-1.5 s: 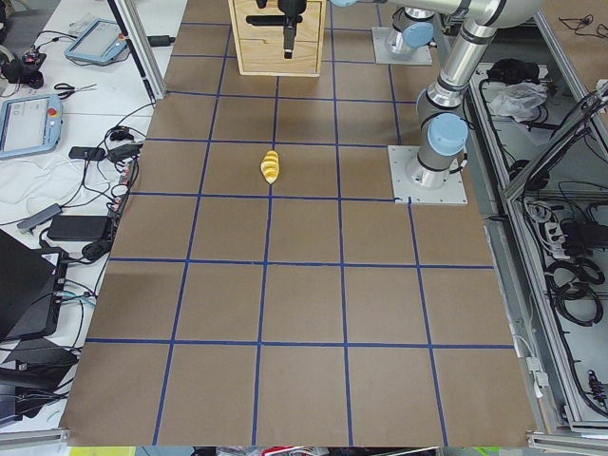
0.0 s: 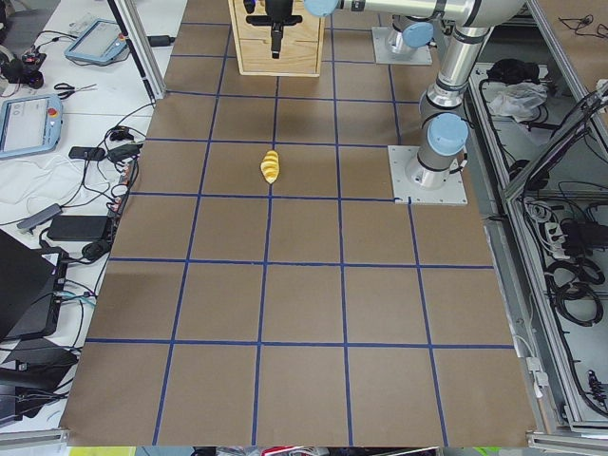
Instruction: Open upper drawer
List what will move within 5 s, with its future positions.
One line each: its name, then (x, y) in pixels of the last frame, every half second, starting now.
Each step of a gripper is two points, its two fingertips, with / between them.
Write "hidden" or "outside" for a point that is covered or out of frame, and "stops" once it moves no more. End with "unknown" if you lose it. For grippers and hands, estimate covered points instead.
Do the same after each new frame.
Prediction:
wooden drawer with black handle: (276, 5) (276, 5) (276, 5) (276, 5) (276, 5) (276, 5) (276, 5) (276, 7) (276, 11) (276, 15) (276, 20)
black robot gripper: (275, 58)/(275, 53) (271, 56)/(271, 51) (271, 51)/(271, 47) (274, 46)/(275, 42) (275, 44)/(277, 40) (275, 45)/(276, 42) (275, 47)/(276, 43) (274, 51)/(275, 47) (272, 56)/(272, 52) (270, 61)/(270, 57) (272, 66)/(272, 62)

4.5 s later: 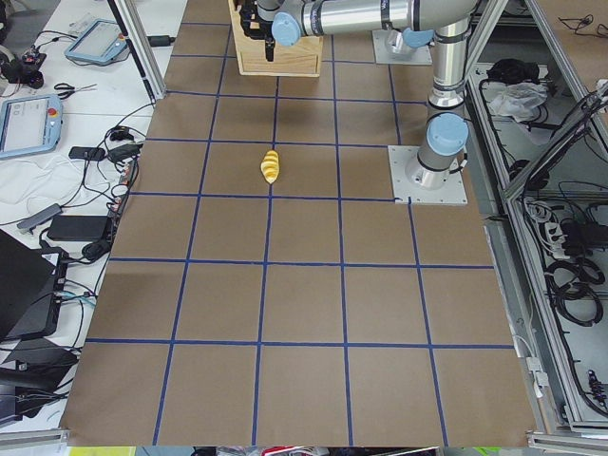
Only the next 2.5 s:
wooden drawer with black handle: (276, 14) (276, 20) (276, 25) stops
black robot gripper: (270, 61)/(270, 57) (272, 66)/(272, 62) (273, 70)/(273, 67) (273, 73)/(273, 69) (276, 71)/(276, 66) (281, 67)/(281, 62)

